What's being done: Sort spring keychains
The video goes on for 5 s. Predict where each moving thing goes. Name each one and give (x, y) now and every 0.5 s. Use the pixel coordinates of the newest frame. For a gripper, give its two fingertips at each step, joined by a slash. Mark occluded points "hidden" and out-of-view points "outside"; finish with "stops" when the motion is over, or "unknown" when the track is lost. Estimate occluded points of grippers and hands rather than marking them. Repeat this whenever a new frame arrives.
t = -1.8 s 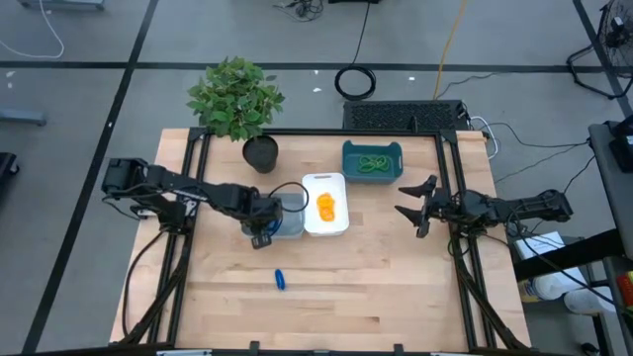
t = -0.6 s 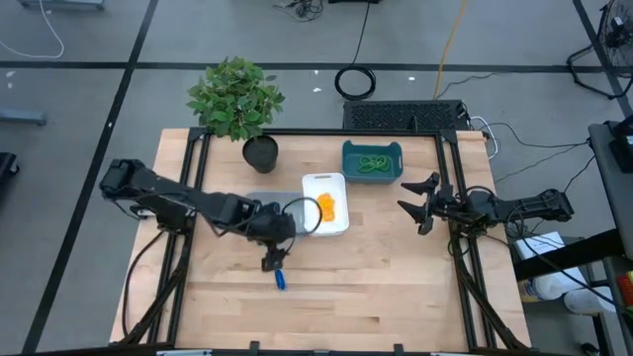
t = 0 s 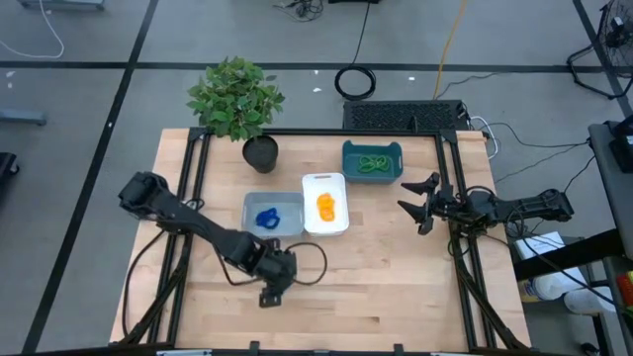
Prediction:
robot's left gripper: (283, 269)/(283, 289) (281, 278)/(280, 296) (278, 273)/(270, 284) (285, 268)/(273, 277) (279, 276)/(272, 281) (278, 281)/(278, 282) (276, 280)/(276, 280) (254, 261)/(254, 261) (240, 238)/(240, 238) (243, 218)/(243, 218) (248, 209)/(248, 210)

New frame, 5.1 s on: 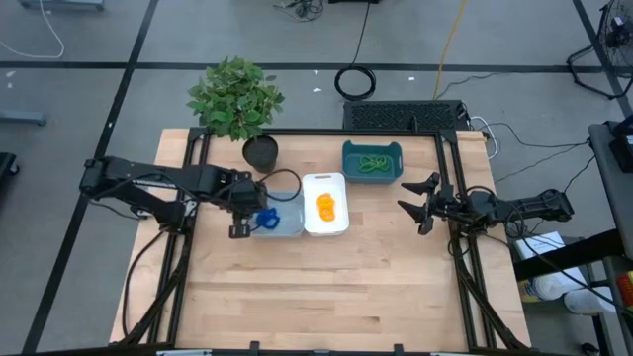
robot's left gripper: (252, 210)/(252, 210) (269, 212)/(269, 212) (275, 211)/(275, 212) (278, 212)/(278, 216) (277, 205)/(278, 224) (261, 204)/(264, 227) (255, 190)/(260, 211) (246, 173)/(256, 192) (247, 178)/(254, 197) (252, 188)/(256, 209) (252, 186)/(256, 207)

